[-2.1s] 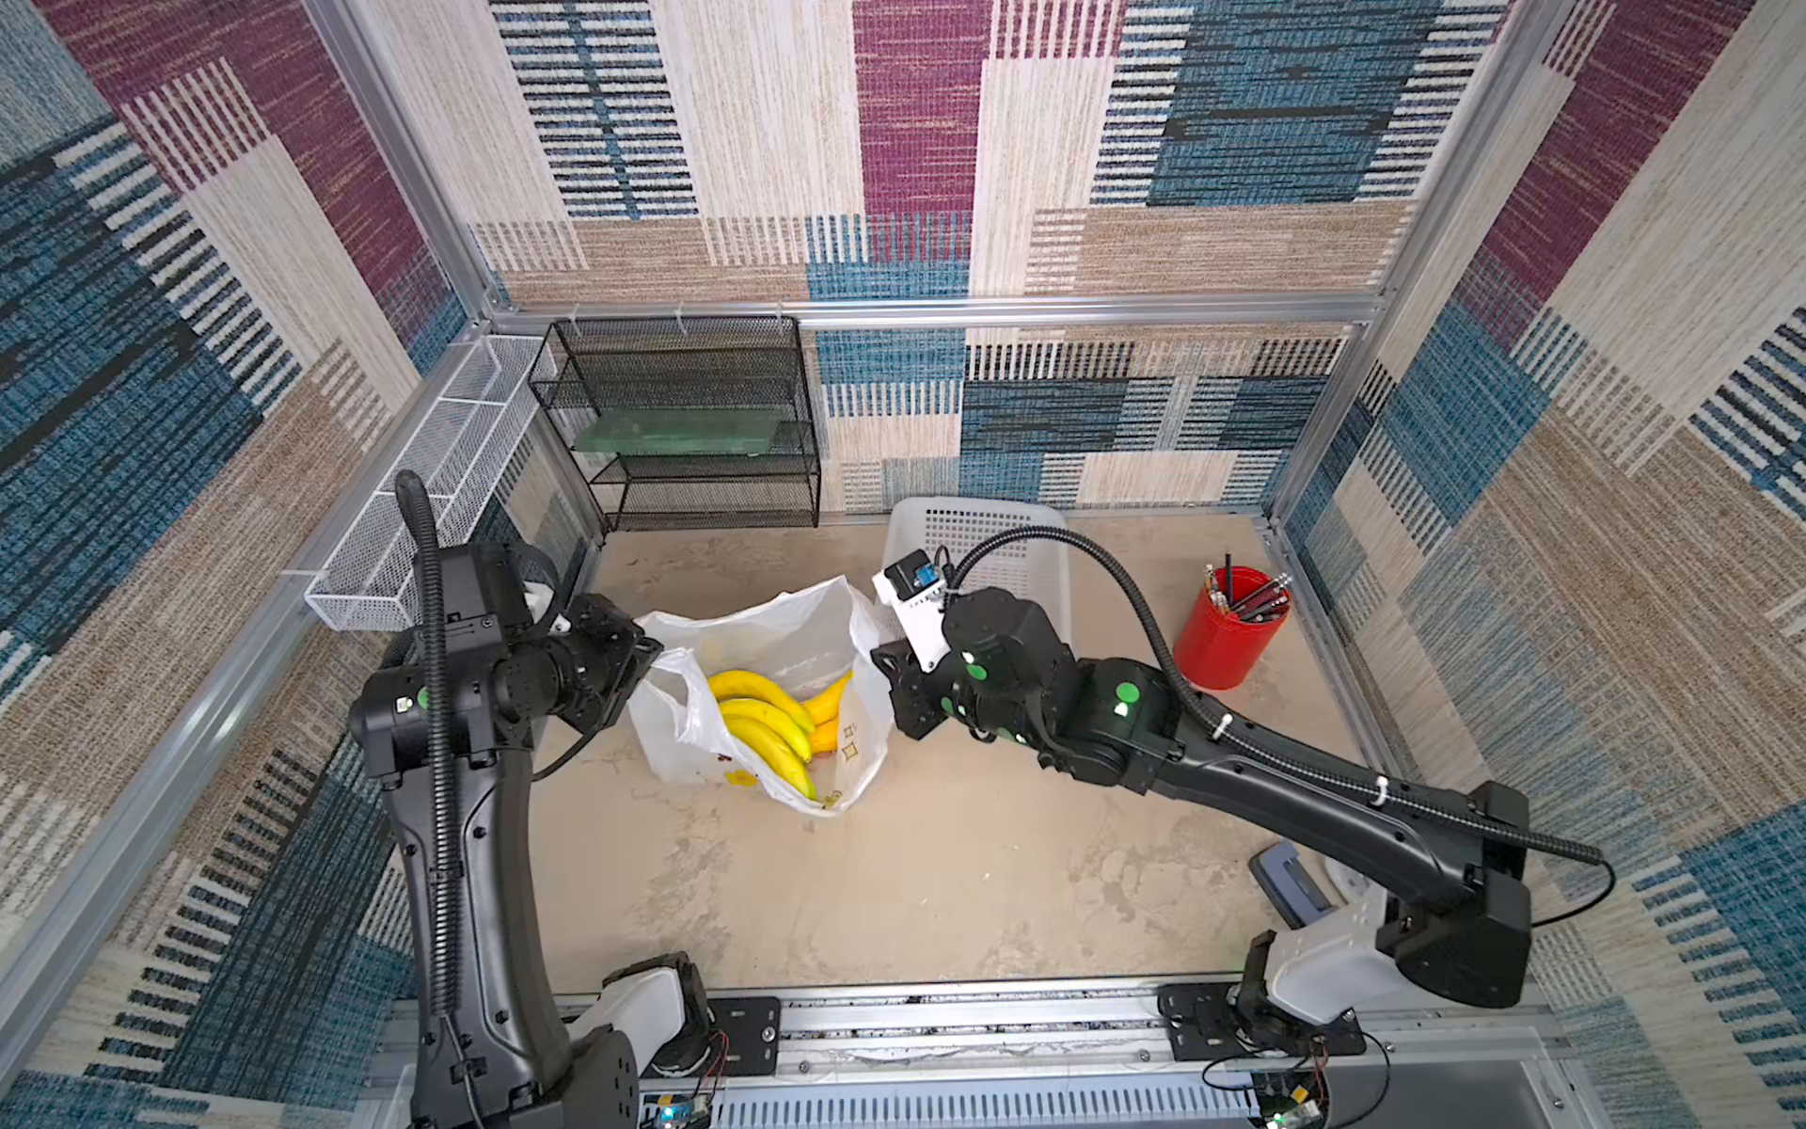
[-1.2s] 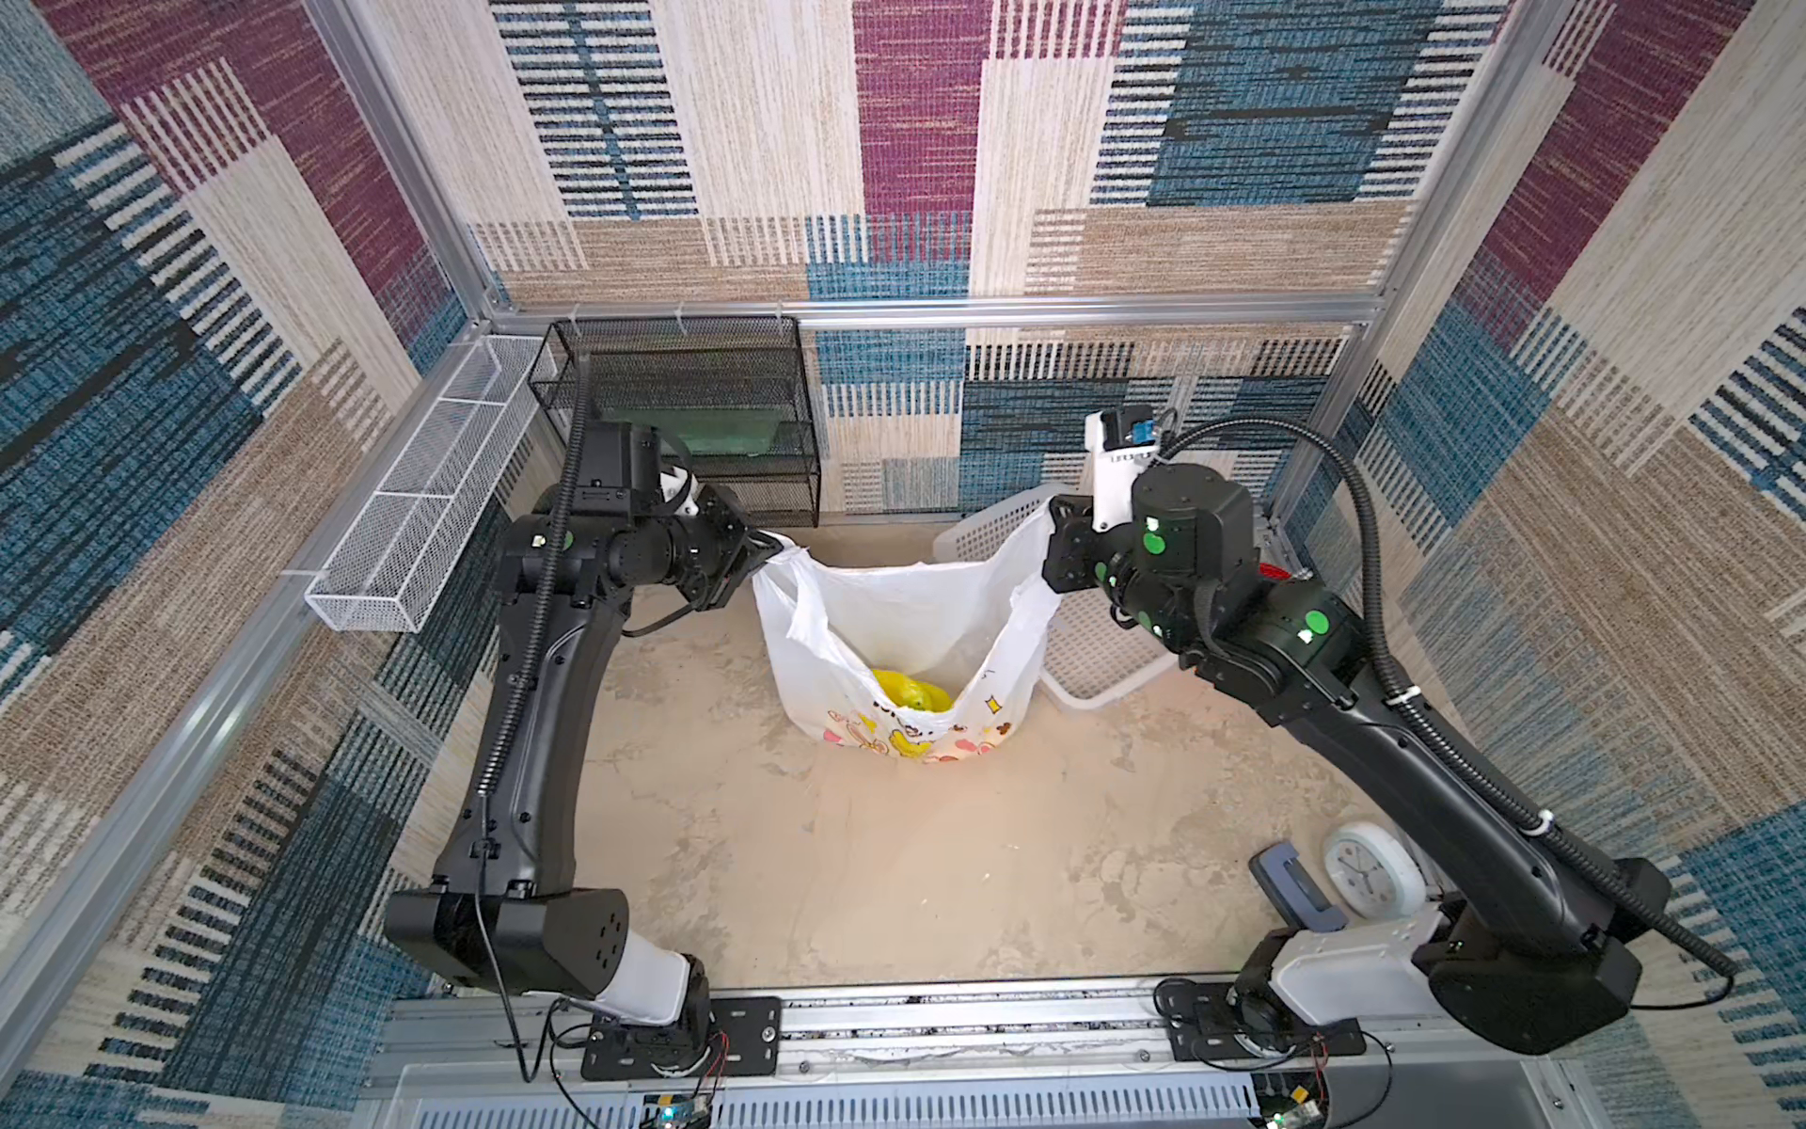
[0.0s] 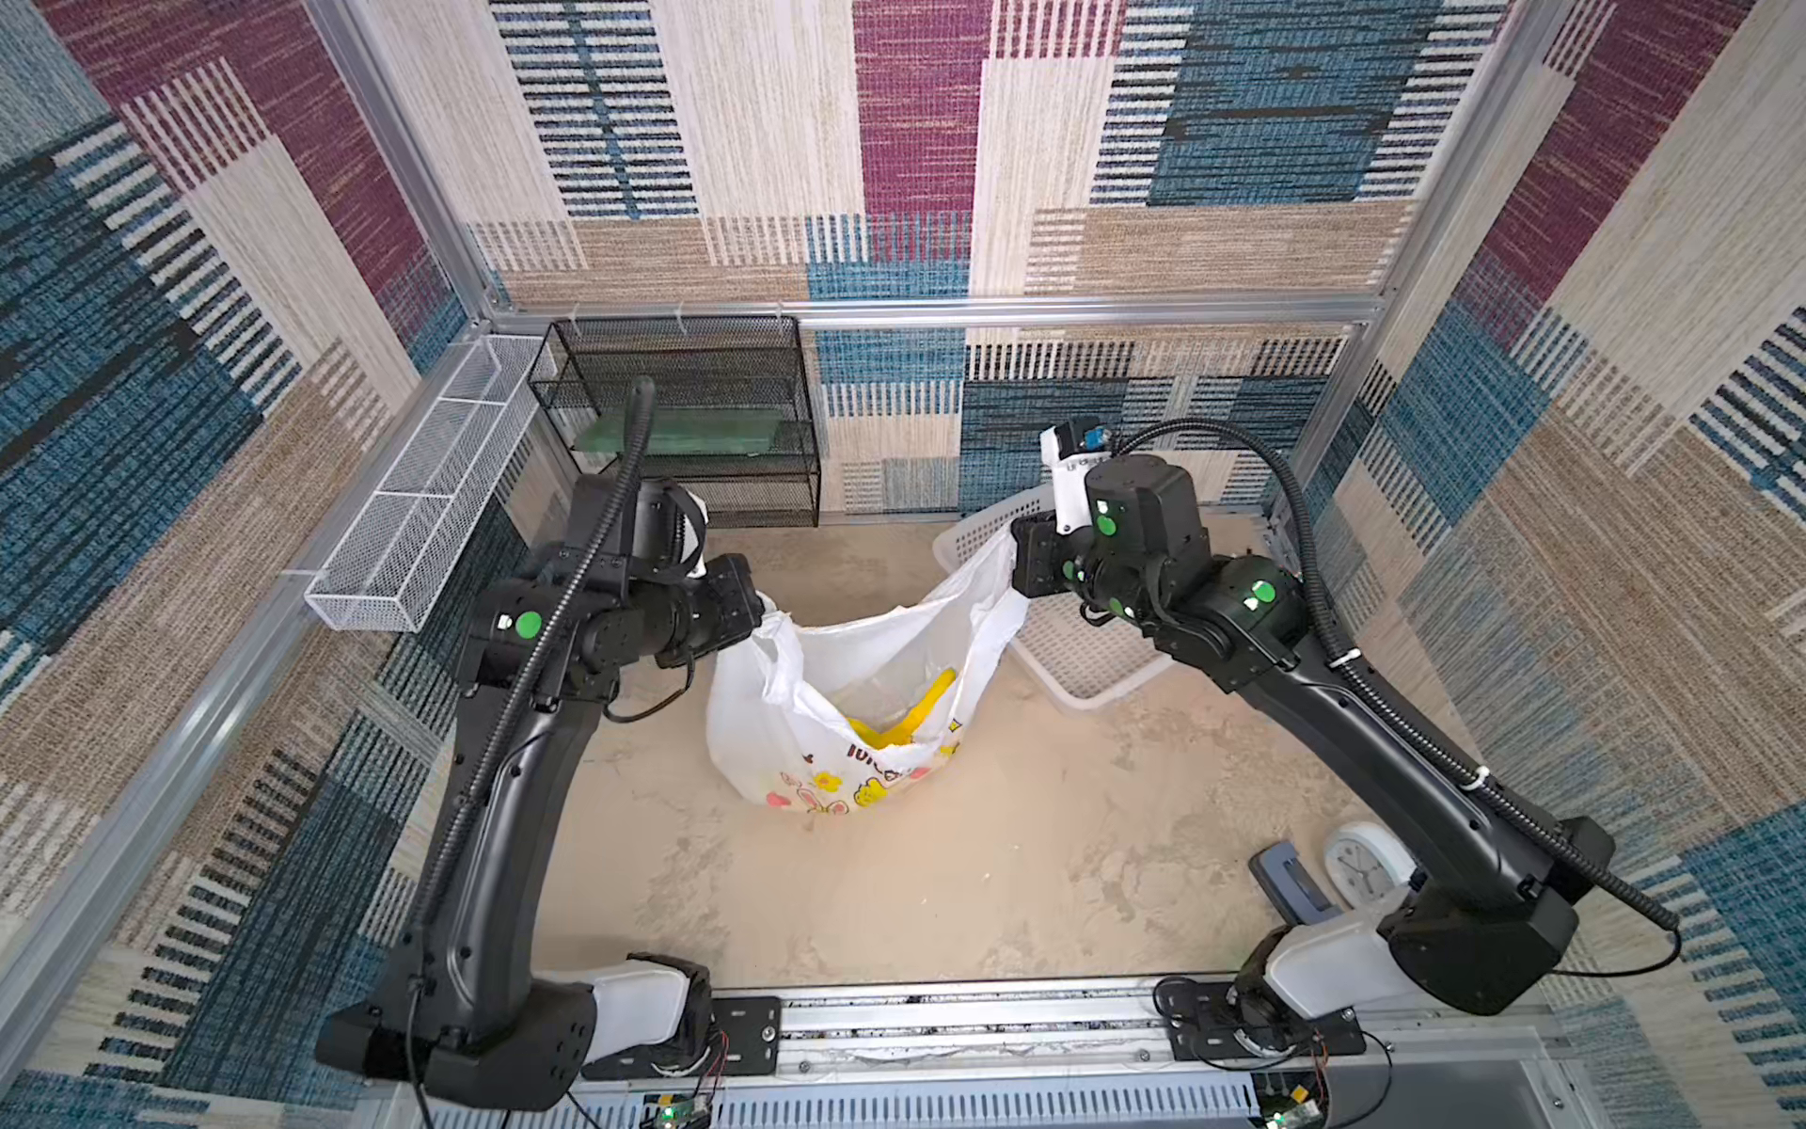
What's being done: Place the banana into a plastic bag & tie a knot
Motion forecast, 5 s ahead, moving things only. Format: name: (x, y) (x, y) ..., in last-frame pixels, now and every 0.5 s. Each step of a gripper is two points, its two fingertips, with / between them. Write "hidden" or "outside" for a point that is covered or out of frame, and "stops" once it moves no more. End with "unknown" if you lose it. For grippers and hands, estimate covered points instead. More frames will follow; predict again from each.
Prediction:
white printed plastic bag: (852, 697) (878, 686) (878, 693) (882, 694) (890, 689) (895, 685) (909, 671) (916, 670) (908, 694) (903, 708) (901, 707)
robot's left gripper: (762, 607)/(763, 606) (785, 614)/(785, 613) (753, 621)/(789, 539) (694, 676)/(770, 662) (751, 645)/(819, 708) (780, 631)/(819, 680) (800, 654)/(800, 655) (767, 570)/(769, 570) (797, 572)/(798, 572) stops
robot's right gripper: (1014, 525)/(1017, 525) (1025, 534)/(1028, 534) (1026, 539)/(1029, 539) (1038, 526)/(1041, 526) (1045, 523)/(1047, 523) (1045, 526)/(1047, 525) (1047, 526)/(1049, 526) (1080, 468)/(1083, 468) (1012, 513)/(1036, 505) (867, 670)/(926, 592) (767, 640)/(817, 588)

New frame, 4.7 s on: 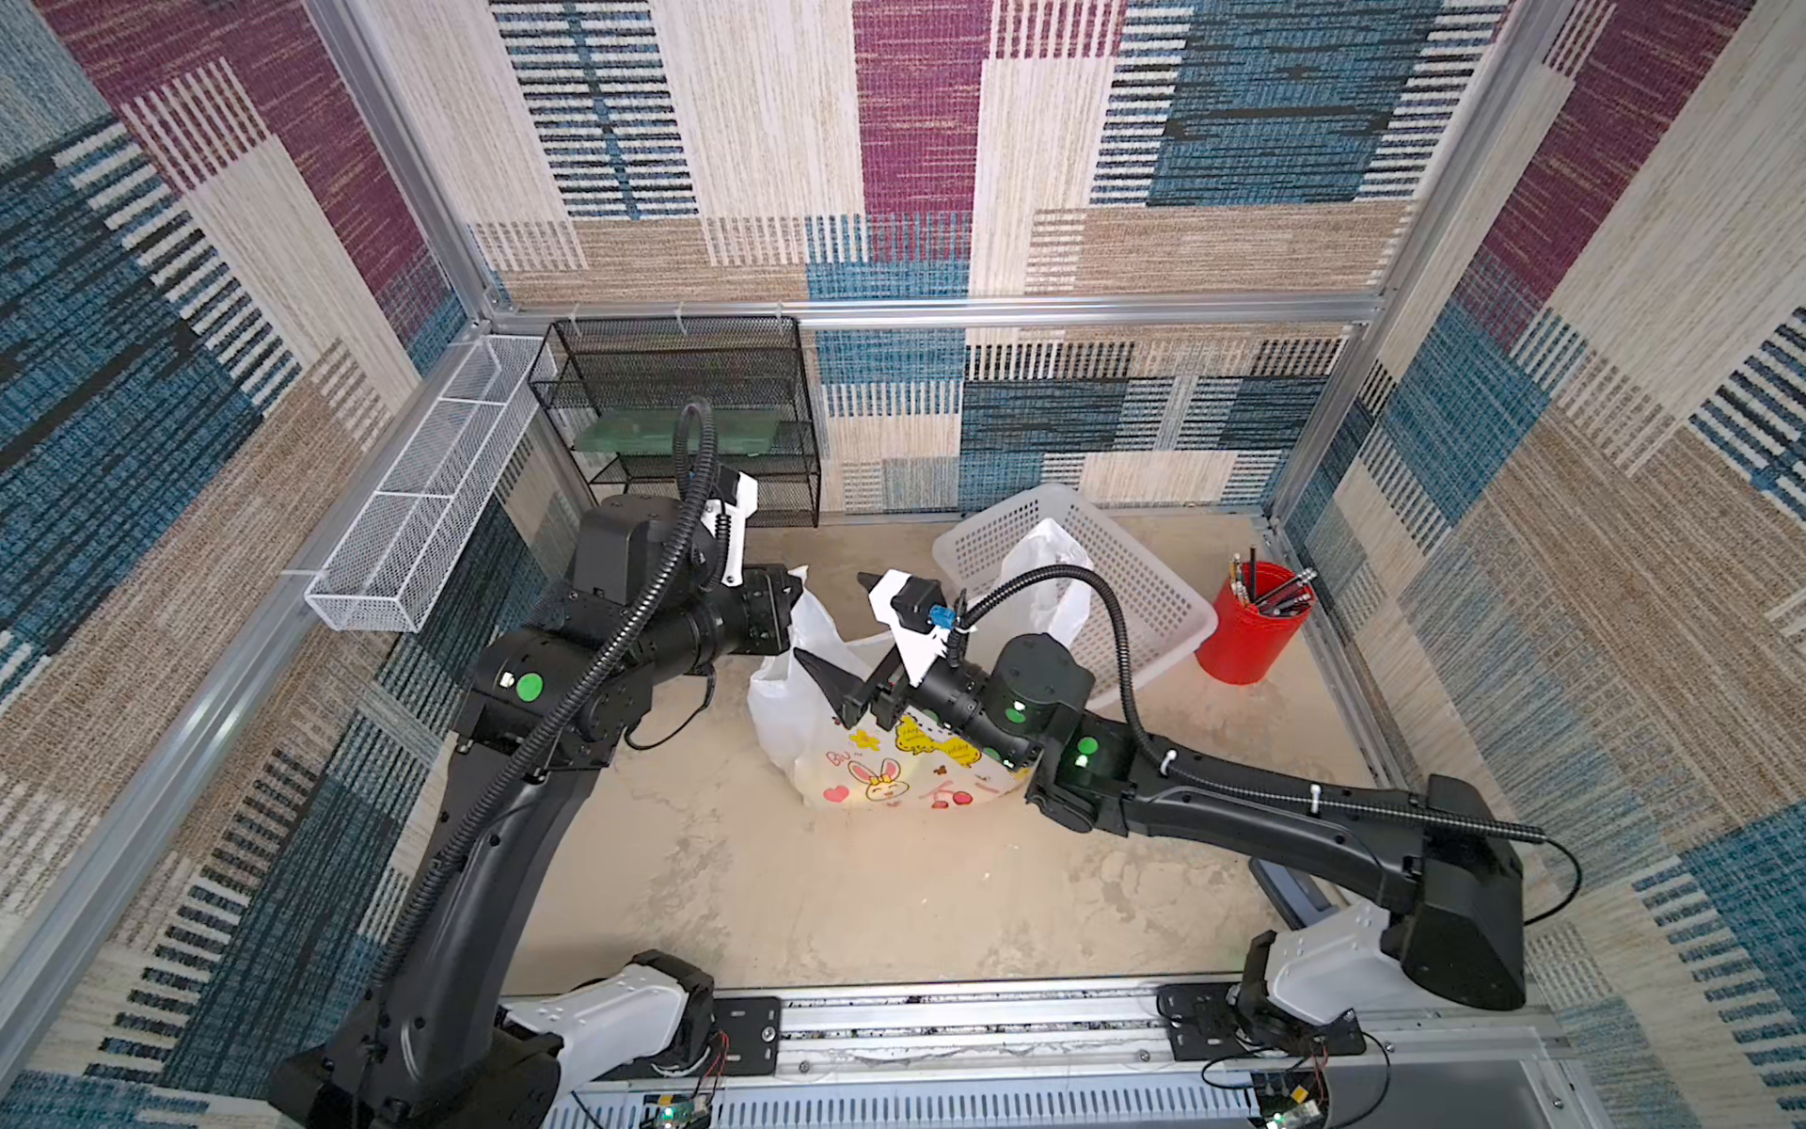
white printed plastic bag: (903, 708) (899, 706) (871, 718) stops
robot's right gripper: (797, 649)/(859, 579) (747, 621)/(773, 596) (761, 689)/(772, 679) (758, 678)/(814, 623) (1005, 549)/(1043, 523) (1000, 649)/(1019, 594) (952, 688)/(958, 636) (966, 614)/(980, 568) (963, 632)/(967, 616) (941, 646)/(942, 644) (956, 577)/(957, 576)

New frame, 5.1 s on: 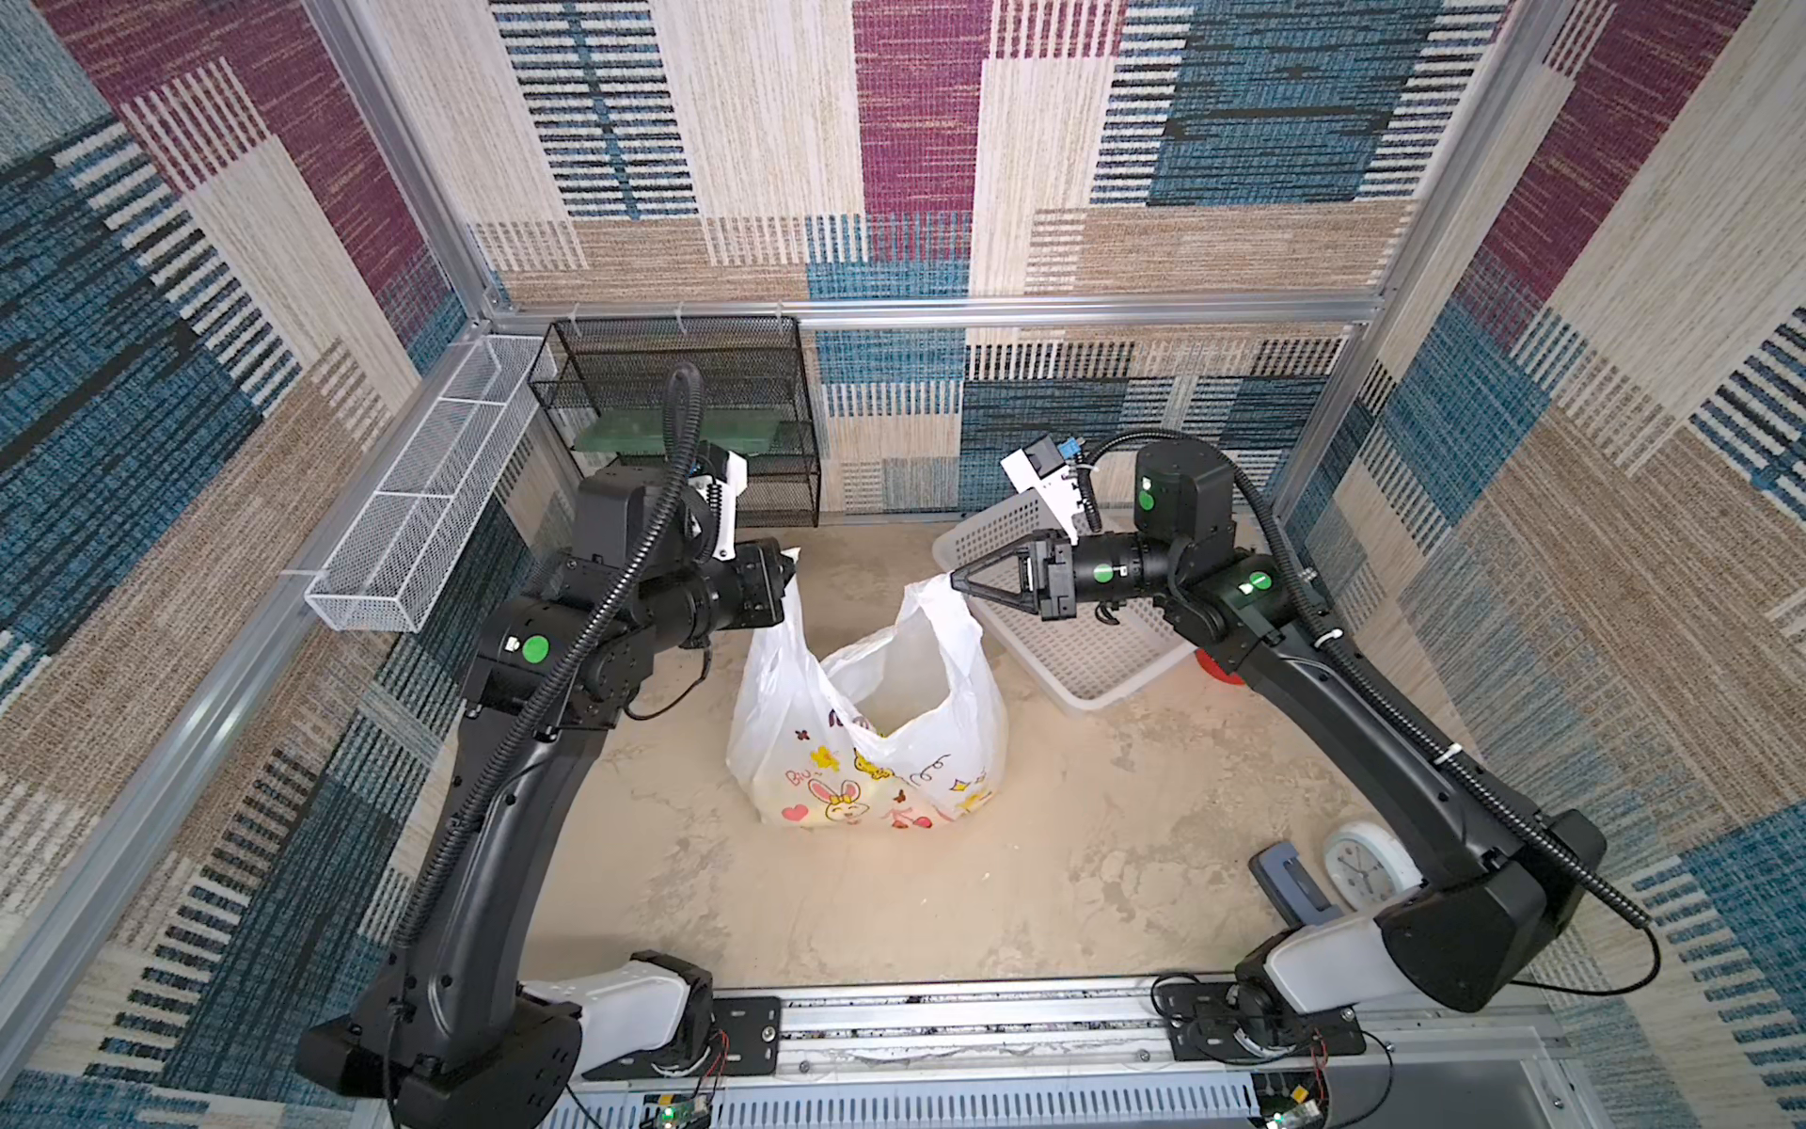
robot's left gripper: (793, 566)/(794, 566) (805, 546)/(806, 546) (800, 567)/(843, 584) (792, 543)/(869, 574) (919, 534)/(975, 611) (973, 554)/(997, 599) (956, 542)/(990, 600) (959, 541)/(986, 604) (980, 571)/(981, 573) (969, 568)/(970, 569) (953, 575)/(953, 575)
robot's right gripper: (953, 580)/(953, 579) (963, 564)/(964, 564) (976, 547)/(976, 547) (976, 553)/(976, 553) (977, 553)/(977, 553) (984, 548)/(985, 547) (984, 550)/(984, 550) (984, 553)/(984, 553) (984, 554)/(984, 554) (995, 692)/(1026, 628) (933, 590)/(1002, 536)

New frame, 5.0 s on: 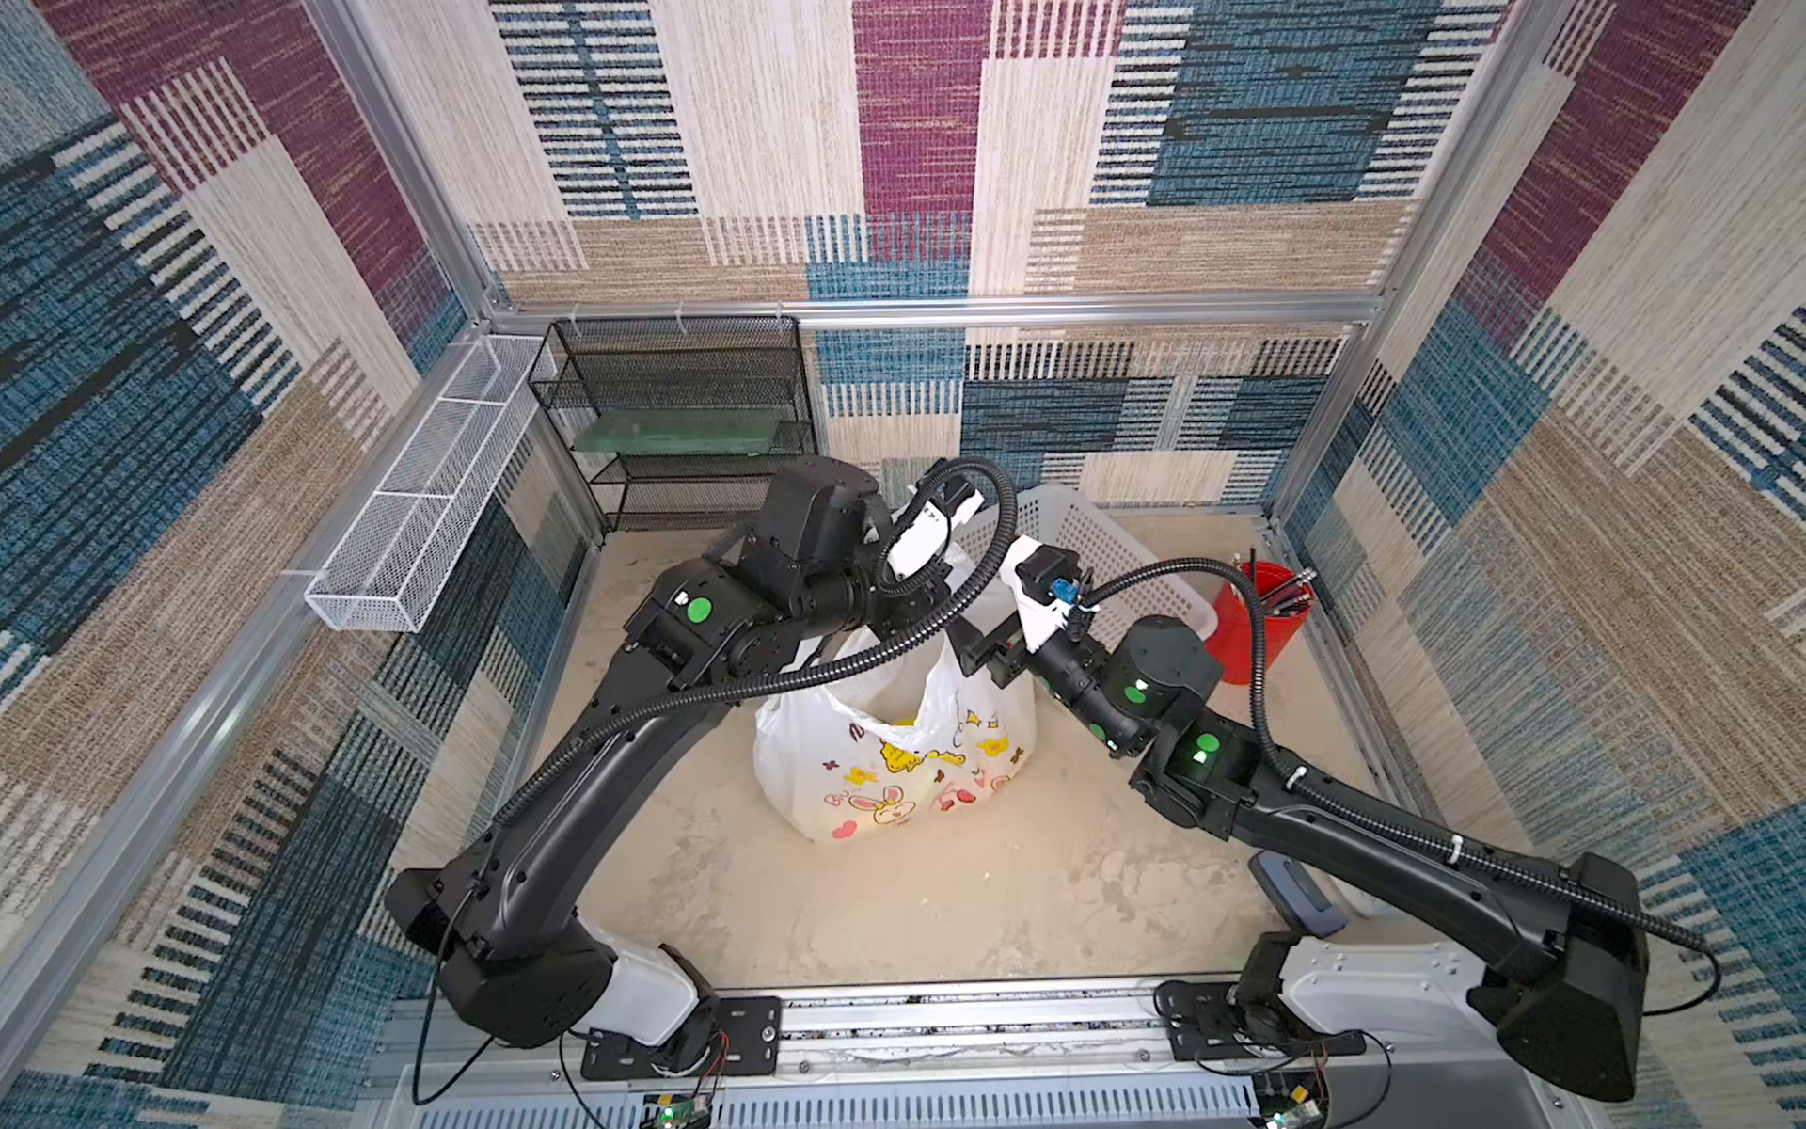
robot's left gripper: (953, 575)/(953, 576) (952, 576)/(953, 577) (959, 585)/(960, 586) (955, 583)/(956, 584) (941, 588)/(942, 588) (885, 638)/(886, 638) (844, 665)/(845, 665) (835, 673)/(835, 673) (837, 671)/(838, 671) (830, 662)/(831, 662) (829, 655)/(830, 655)
robot's right gripper: (933, 590)/(1002, 536) (934, 616)/(1000, 563) (900, 590)/(949, 549) (925, 574)/(942, 564) (923, 610)/(925, 609) (940, 663)/(977, 611) (891, 607)/(902, 549) (816, 570)/(812, 515) (796, 548)/(794, 540) (837, 554)/(837, 552) (891, 639)/(891, 637)

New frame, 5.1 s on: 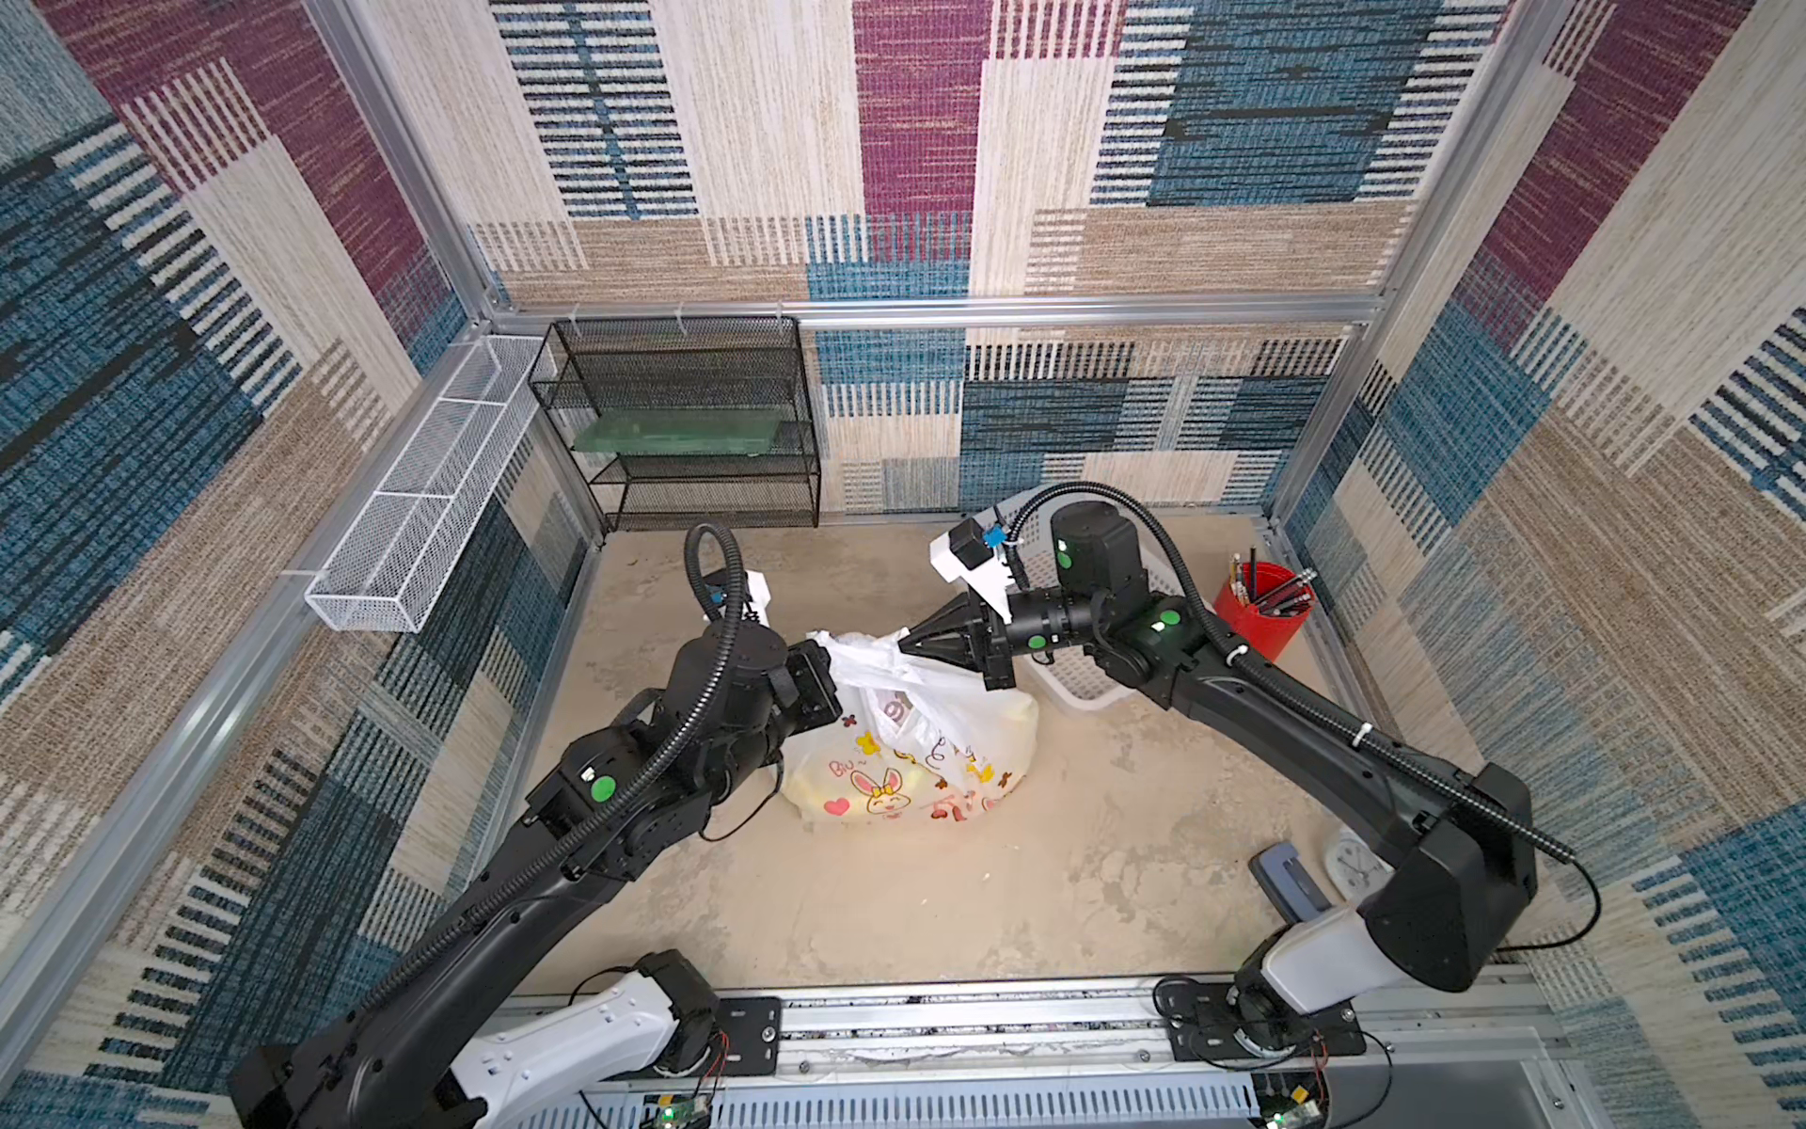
robot's left gripper: (826, 655)/(827, 654) (828, 658)/(829, 657) (837, 653)/(838, 652) (830, 663)/(831, 663) (817, 717)/(818, 716) (848, 719)/(860, 703) (840, 745)/(886, 679) (861, 725)/(893, 670) (868, 742)/(890, 681) (874, 740)/(894, 693) (881, 726)/(889, 711)
robot's right gripper: (901, 644)/(901, 642) (888, 714)/(888, 711) (873, 768)/(874, 766) (871, 748)/(872, 745) (872, 749)/(873, 747) stops

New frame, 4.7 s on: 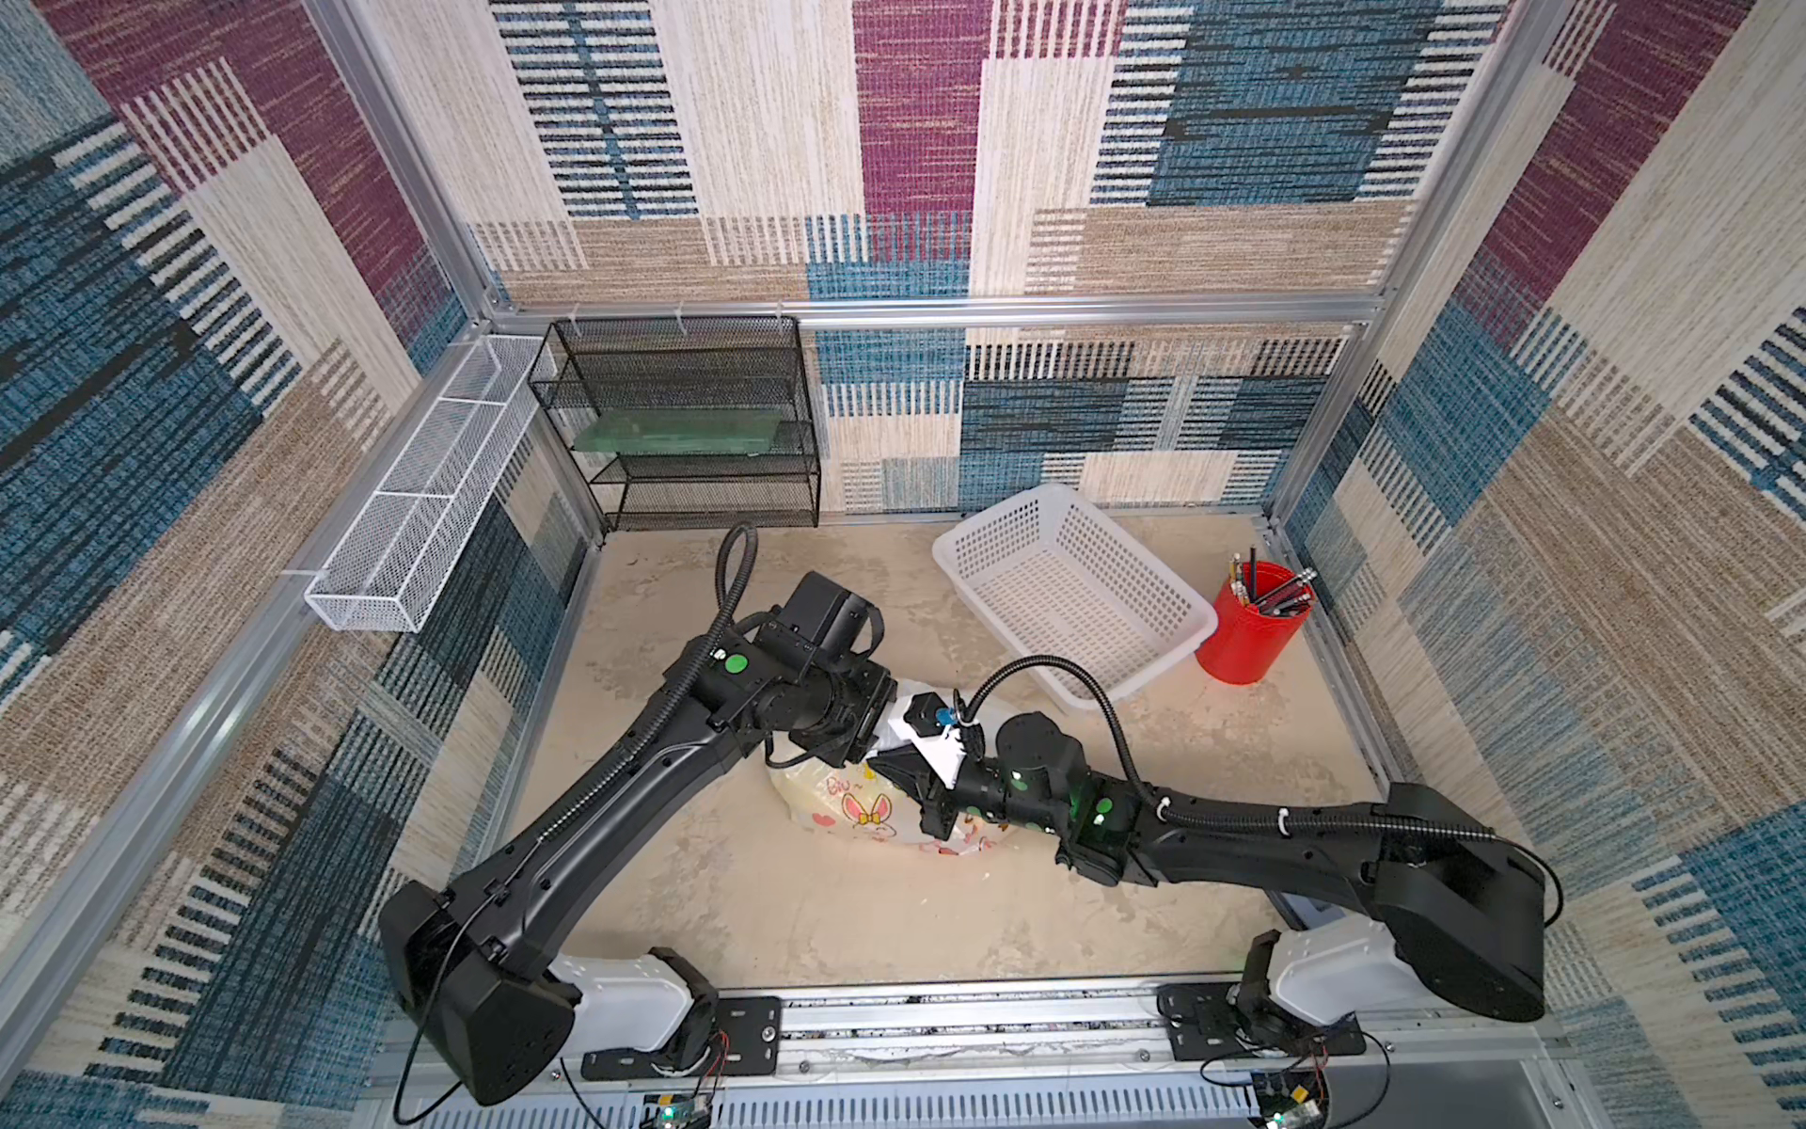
white printed plastic bag: (897, 762) (897, 762) (914, 765) (919, 763) (923, 762) (927, 762) (932, 762) (936, 760) (936, 757) stops
robot's left gripper: (875, 734)/(892, 699) (885, 719)/(886, 716) (880, 705)/(881, 704) (874, 711)/(875, 710) (884, 703)/(885, 702) (891, 704)/(891, 703) (900, 703)/(900, 703) (911, 706)/(911, 706) (913, 706)/(913, 705) (878, 690)/(878, 690) (865, 723)/(883, 654)
robot's right gripper: (868, 763)/(870, 761) (871, 759)/(872, 756) (910, 738)/(950, 697) (969, 634)/(994, 672) (916, 676)/(918, 742) (910, 673)/(909, 721) (909, 705)/(910, 743) (899, 698)/(899, 727) (903, 699)/(903, 702) (893, 675)/(893, 678) (930, 675)/(931, 677)

